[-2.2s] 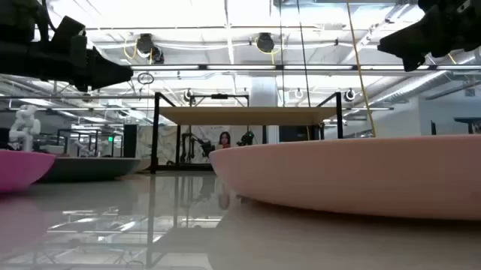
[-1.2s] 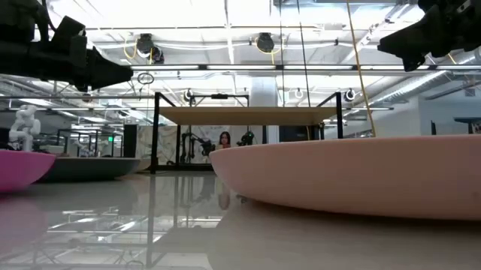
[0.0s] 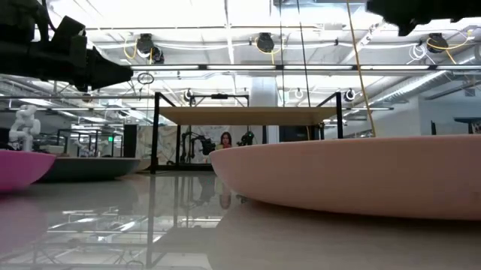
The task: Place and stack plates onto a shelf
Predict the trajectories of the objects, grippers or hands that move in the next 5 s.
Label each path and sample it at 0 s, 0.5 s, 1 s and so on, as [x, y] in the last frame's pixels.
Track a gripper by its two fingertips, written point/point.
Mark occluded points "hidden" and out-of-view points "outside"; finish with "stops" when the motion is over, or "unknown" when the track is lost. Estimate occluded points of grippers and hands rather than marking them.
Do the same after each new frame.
dark green plate: hidden hidden hidden hidden hidden [365, 97] [294, 78] [287, 100] [285, 100] stops
robot's right gripper: [364, 9]/[363, 12] [356, 74]/[357, 74] [379, 147]/[382, 144] [383, 175]/[386, 168] [388, 156]/[388, 156] [343, 79]/[343, 79] [289, 77]/[289, 77] [281, 98]/[281, 98] [275, 92]/[275, 91] [288, 41]/[288, 43] [338, 12]/[332, 20]

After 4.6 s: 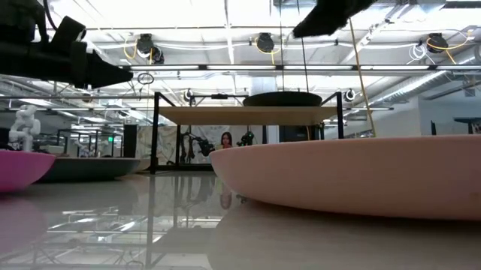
dark green plate: hidden hidden hidden hidden hidden hidden hidden hidden hidden [281, 77] [268, 56]
robot's left gripper: [132, 78]/[133, 76] [132, 68]/[134, 66] [131, 53]/[132, 42] [134, 50]/[135, 37] [188, 74]/[193, 65] [222, 136]/[228, 131] [267, 123]/[265, 129] [255, 142]/[247, 153] [263, 164]/[256, 178] [264, 80]/[263, 80] [250, 59]/[250, 59]
robot's right gripper: [295, 33]/[294, 36] [341, 12]/[335, 20] [349, 26]/[342, 34] [351, 36]/[344, 45] [351, 28]/[344, 38] [358, 20]/[349, 30] [358, 18]/[349, 29] [358, 19]/[349, 30] [358, 28]/[349, 38] [368, 14]/[356, 26] [367, 9]/[355, 22]

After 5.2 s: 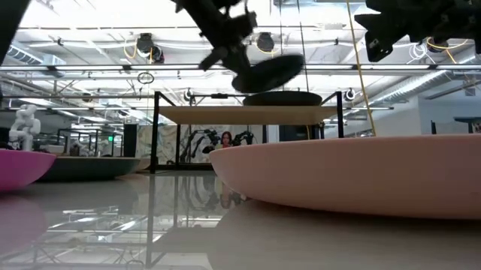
dark green plate: [268, 73] [283, 86] [283, 97] stops
robot's left gripper: [253, 79]/[253, 79] [267, 75]/[263, 81] [268, 26]/[269, 34] outside outside [214, 2]/outside [215, 9]/[216, 4] [216, 12]/[216, 6] [216, 13]/[216, 8] [216, 15]/[216, 10] [216, 20]/[217, 15]
robot's right gripper: [366, 6]/[355, 19] [366, 7]/[355, 19] [366, 8]/[354, 20] [354, 35]/[347, 45] [343, 43]/[340, 51] [366, 97]/[364, 104] [427, 150]/[424, 155] [430, 174]/[428, 175] [430, 173]/[429, 174] [409, 162]/[409, 162] [316, 26]/[316, 26]

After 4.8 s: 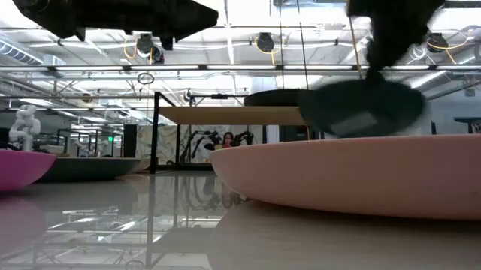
dark green plate: [362, 110] [303, 50] [283, 85] [284, 88] [284, 90] [284, 94] stops
beige plate: [113, 165] [113, 165] [113, 165] [113, 165] [113, 165] [113, 165] [112, 165] [112, 165] [110, 140] [154, 66] [241, 41]
robot's left gripper: [216, 19]/[217, 14] [216, 21]/[217, 16] [216, 25]/[217, 20] [216, 25]/[217, 20] [211, 54]/[213, 50] [143, 106]/[147, 106] [115, 144]/[119, 145] [112, 161]/[116, 163] [122, 155]/[122, 155] [174, 46]/[175, 46] [266, 25]/[266, 25]
robot's right gripper: [359, 85]/[359, 85] [288, 16]/[288, 16] [269, 87]/[269, 87] [275, 85]/[275, 85] [300, 9]/[301, 15] outside [348, 11]/[341, 20] outside/[343, 9] outside/[345, 7] outside/[346, 5] outside/[346, 8]

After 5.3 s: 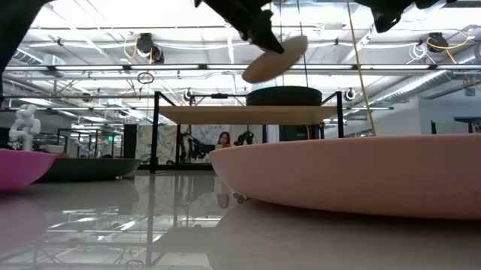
beige plate: [275, 59] [283, 73] [284, 89] stops
robot's left gripper: [282, 52]/[282, 52] [284, 60]/[285, 60] [273, 37]/[278, 36] outside outside [209, 8]/outside [209, 5]/outside [209, 5]/outside [209, 5]/outside [209, 5]/outside outside
robot's right gripper: outside/[353, 2] outside/[355, 8] outside/[355, 9] [370, 23]/[361, 32] [364, 41]/[355, 50] [413, 89]/[398, 99] outside outside outside outside [359, 38]/[359, 38]

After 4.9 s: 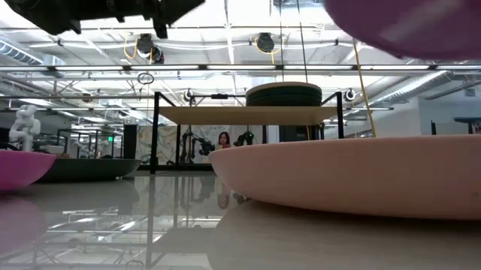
purple plate: [419, 14] [321, 34] [223, 54] [204, 83] [210, 89] [207, 100] stops
robot's left gripper: outside [183, 14]/[183, 3] [155, 31]/[159, 22] [152, 22]/[153, 12] [152, 22]/[153, 11] [152, 22]/[153, 10] [159, 19]/[161, 7] [191, 15]/[191, 3] [121, 96]/[104, 76] [67, 171]/[28, 163] [25, 174]/[24, 173]
robot's right gripper: [384, 53]/[384, 53] [272, 16]/[272, 16] [234, 63]/[234, 63] [230, 90]/[230, 90] [235, 95]/[235, 95] [237, 98]/[240, 99] [247, 25]/[248, 27] [306, 13]/[304, 18] [334, 31]/[331, 36] [338, 38]/[334, 44] [338, 38]/[335, 44]

